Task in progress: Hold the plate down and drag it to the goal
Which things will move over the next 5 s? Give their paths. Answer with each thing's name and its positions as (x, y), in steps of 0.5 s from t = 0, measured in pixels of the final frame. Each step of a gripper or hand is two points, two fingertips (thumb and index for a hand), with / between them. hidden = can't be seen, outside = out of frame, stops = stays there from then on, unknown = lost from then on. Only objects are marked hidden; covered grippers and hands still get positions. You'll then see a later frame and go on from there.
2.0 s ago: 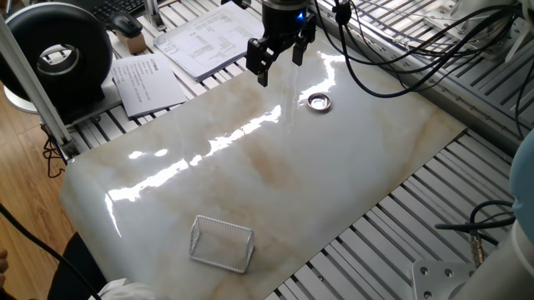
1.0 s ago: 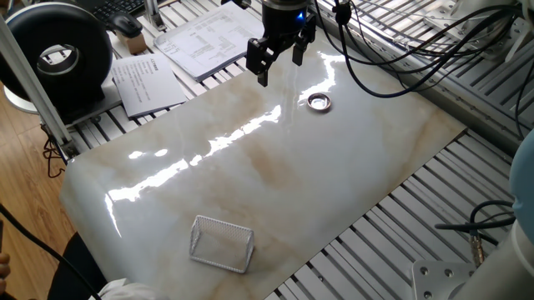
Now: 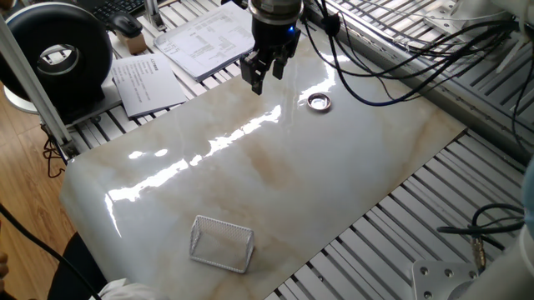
human hand: (4, 257)/(6, 270) (3, 256)/(3, 268) (5, 257)/(5, 269) (7, 259)/(8, 271) (8, 260)/(9, 273) (10, 262)/(10, 274) (11, 263)/(11, 275) (9, 262)/(9, 273) (9, 262)/(9, 273) (11, 264)/(11, 275) (12, 266)/(12, 277)
gripper: (257, 92)/(276, 78) (270, 88)/(287, 73) (282, 91)/(297, 78) (304, 92)/(317, 78) (309, 90)/(322, 77) (306, 92)/(317, 79) (312, 89)/(322, 77) (319, 90)/(327, 79) (319, 93)/(327, 83) (316, 97)/(324, 89) (318, 98)/(326, 90)

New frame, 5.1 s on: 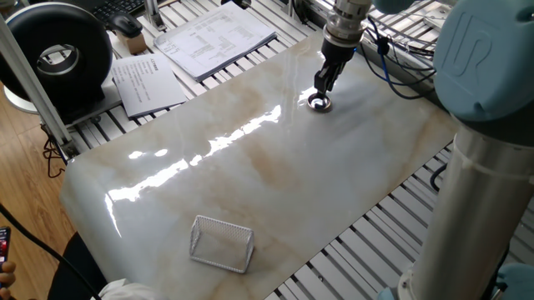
small round metal plate: (319, 103) (319, 103) (319, 103) (316, 104) (314, 106) (311, 109) (307, 113) (304, 117) (298, 121) (291, 126) (287, 132)
gripper: (319, 98)/(326, 90) (319, 100)/(326, 93) (319, 101)/(323, 96) (320, 97)/(320, 97) (319, 96)/(319, 96) (315, 101)/(315, 101) (313, 102)/(313, 102) (309, 106)/(309, 106) (304, 112)/(305, 111) (297, 116)/(298, 116) (292, 124)/(292, 124)

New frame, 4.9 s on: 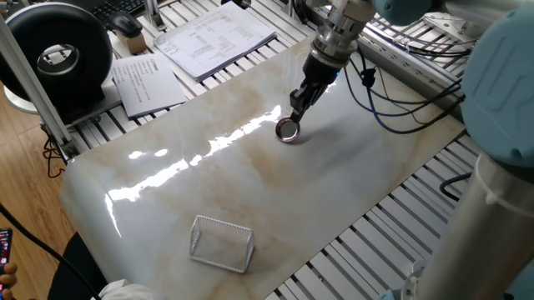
small round metal plate: (288, 130) (284, 138) (281, 144) (281, 148) (280, 154) (275, 163) (269, 172) (265, 179) (257, 182) (255, 189) (250, 198)
gripper: (293, 121)/(294, 120) (292, 126)/(293, 126) (292, 130)/(292, 130) (286, 138)/(286, 138) (288, 142)/(288, 142) (283, 154)/(283, 153) (280, 161)/(280, 161) (273, 169)/(273, 169) (269, 170)/(269, 169) (263, 173)/(263, 173) (262, 184)/(263, 184)

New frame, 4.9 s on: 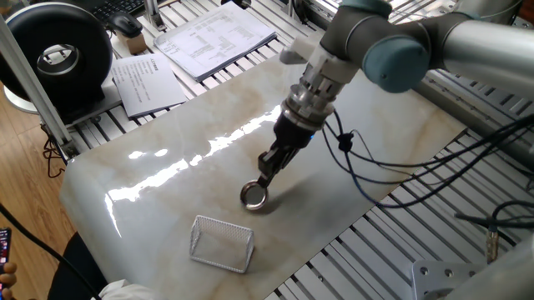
small round metal plate: (254, 195) (238, 208) (243, 208) (239, 211) (234, 215) (231, 220) (228, 228) (225, 235) stops
gripper: (263, 184)/(263, 184) (248, 197)/(248, 197) (252, 196)/(252, 196) (244, 200)/(245, 199) (242, 204)/(243, 203) (240, 210)/(241, 210) (237, 218)/(237, 218) (231, 227)/(236, 224) (230, 230)/(243, 218) (245, 213)/(245, 213) (260, 194)/(261, 194)

